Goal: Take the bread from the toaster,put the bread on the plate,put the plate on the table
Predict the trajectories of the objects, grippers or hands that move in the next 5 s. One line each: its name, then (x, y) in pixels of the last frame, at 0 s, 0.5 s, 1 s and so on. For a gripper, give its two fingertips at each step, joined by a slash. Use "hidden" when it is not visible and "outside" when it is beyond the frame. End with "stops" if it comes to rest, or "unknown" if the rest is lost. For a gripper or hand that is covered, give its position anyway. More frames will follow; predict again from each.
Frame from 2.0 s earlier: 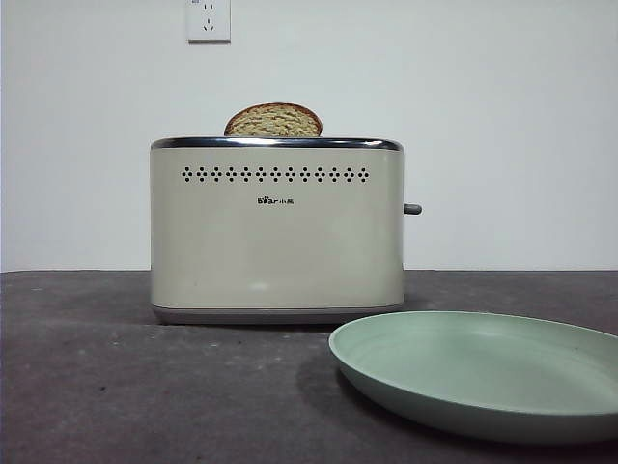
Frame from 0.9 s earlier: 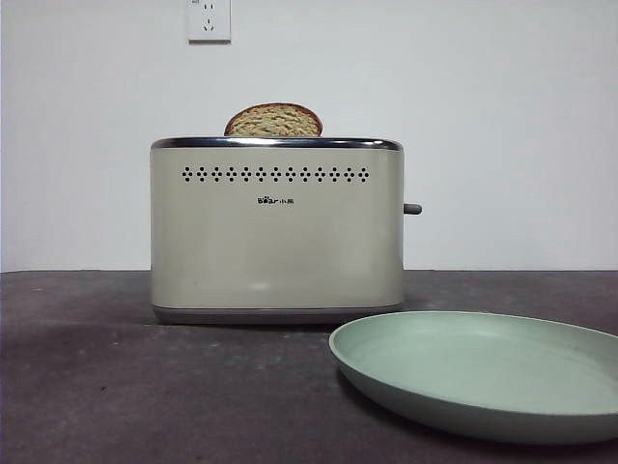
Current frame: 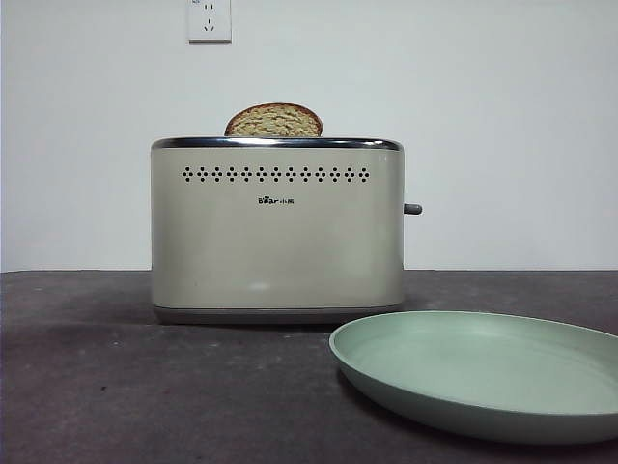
slice of bread: (273, 159) (273, 159) (273, 159) (273, 159) (272, 159) (253, 27) (181, 0) (114, 0) (83, 0) (81, 0) (114, 0)
pale green plate: (494, 374) (494, 374) (494, 374) (494, 374) (494, 374) (494, 374) (494, 374) (494, 374) (494, 374) (490, 375) (455, 331)
left gripper: outside (162, 16)/(190, 1) (221, 80)/(258, 56) (254, 122)/(287, 112) (274, 127)/(280, 127) outside outside outside outside outside outside
right gripper: outside outside outside outside outside outside (592, 92)/(616, 107) (556, 207)/(607, 222) (552, 303)/(597, 312) (559, 343)/(579, 346) (529, 293)/(539, 295)

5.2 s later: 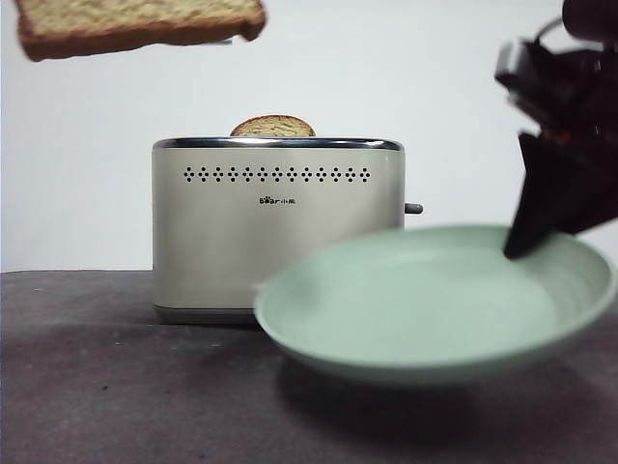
slice of bread: (133, 0) (238, 67) (295, 156) (304, 210) (291, 308) (288, 363) (288, 372) stops
pale green plate: (436, 304) (339, 237) (301, 222) (305, 228) (290, 312) (288, 368) (288, 378) stops
left gripper: outside (267, 19)/(277, 2) (263, 94)/(297, 38) (269, 109)/(311, 49) outside outside outside outside outside outside outside
right gripper: (510, 255)/(519, 258) (438, 196)/(447, 199) (410, 181)/(418, 185) (411, 189)/(420, 192) (396, 258)/(404, 261) (391, 321)/(400, 323) (427, 179)/(446, 196) (465, 14)/(497, 47) outside outside outside

